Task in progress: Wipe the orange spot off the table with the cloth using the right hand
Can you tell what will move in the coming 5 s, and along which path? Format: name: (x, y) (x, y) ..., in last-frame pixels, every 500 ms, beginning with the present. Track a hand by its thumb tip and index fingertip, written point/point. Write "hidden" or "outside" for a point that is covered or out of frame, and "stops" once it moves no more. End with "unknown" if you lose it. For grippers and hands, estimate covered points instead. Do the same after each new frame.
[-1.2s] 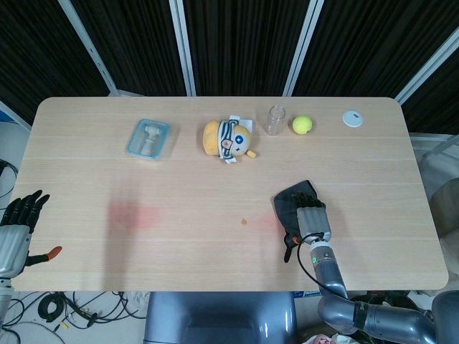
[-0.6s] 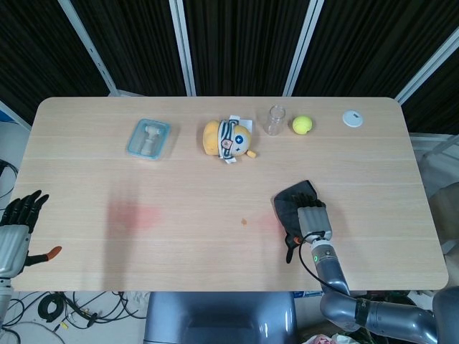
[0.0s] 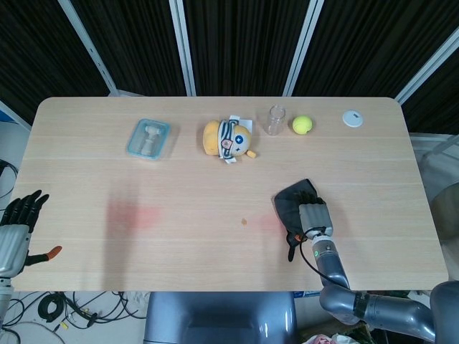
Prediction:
dark grey and green cloth: (296, 211) (297, 209) (288, 212) (257, 223) (232, 231) (236, 227) (274, 215) (274, 218) (246, 227) (245, 215) (273, 201)
right robot hand: (296, 236)/(296, 193) (298, 223)/(301, 201) (290, 218)/(291, 203) (260, 226)/(260, 213) (235, 235)/(234, 223) (240, 233)/(240, 220) (279, 220)/(280, 207) (276, 223)/(276, 211) (245, 232)/(244, 220) (246, 221)/(244, 209) (277, 208)/(276, 196)

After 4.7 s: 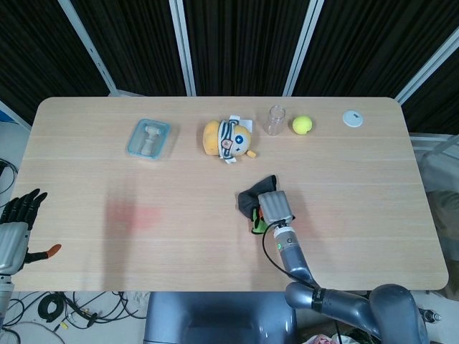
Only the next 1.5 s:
dark grey and green cloth: (259, 202) (282, 201) (251, 228) (300, 216)
right robot hand: (260, 209)/(259, 199) (288, 206)/(288, 195) (255, 233)/(253, 222) (308, 216)/(306, 203)

